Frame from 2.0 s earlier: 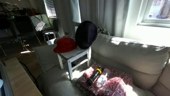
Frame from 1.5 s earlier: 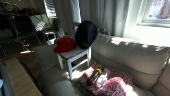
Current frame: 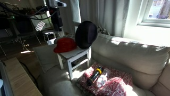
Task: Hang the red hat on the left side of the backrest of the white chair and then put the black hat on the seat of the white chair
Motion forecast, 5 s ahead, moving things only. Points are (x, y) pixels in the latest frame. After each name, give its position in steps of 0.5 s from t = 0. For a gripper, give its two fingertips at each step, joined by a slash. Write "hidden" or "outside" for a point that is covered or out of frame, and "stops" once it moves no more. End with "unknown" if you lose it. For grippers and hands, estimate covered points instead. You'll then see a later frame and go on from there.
red hat: (66, 45) (66, 45) (66, 45) (65, 45) (65, 45) (62, 40) (58, 28) (61, 20) (69, 21) (73, 24) (76, 27)
gripper: (61, 31)/(56, 29) (59, 35)/(55, 31) (63, 40)/(60, 36) (66, 43)/(64, 40) (66, 43)/(65, 42) (62, 37)/(62, 37) (57, 25)/(57, 24) (59, 15)/(59, 15) (68, 17)/(67, 17) (72, 20)/(72, 20) (74, 23)/(73, 22)

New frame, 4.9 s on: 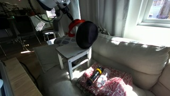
gripper: (74, 22)/(74, 22) (74, 23)/(72, 21) (73, 20)/(71, 18) (73, 18)/(69, 16) (74, 16)/(71, 14) (83, 18)/(78, 16) (90, 20)/(84, 17) (93, 18)/(86, 15) (95, 19)/(87, 15) (95, 25)/(87, 20) (95, 28)/(88, 24)

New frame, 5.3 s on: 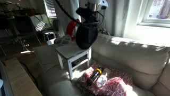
black hat: (87, 35) (88, 34) (86, 32) (84, 29) (80, 32) (73, 38) (71, 44) (72, 48) stops
gripper: (93, 29)/(89, 26) (91, 27)/(91, 27) (91, 17)/(91, 17) (87, 15)/(86, 15) (80, 18)/(80, 18) (72, 26)/(72, 26) (72, 33)/(72, 33) (73, 36)/(73, 36) (75, 35)/(74, 33) (79, 28)/(75, 25) (79, 16)/(72, 13)

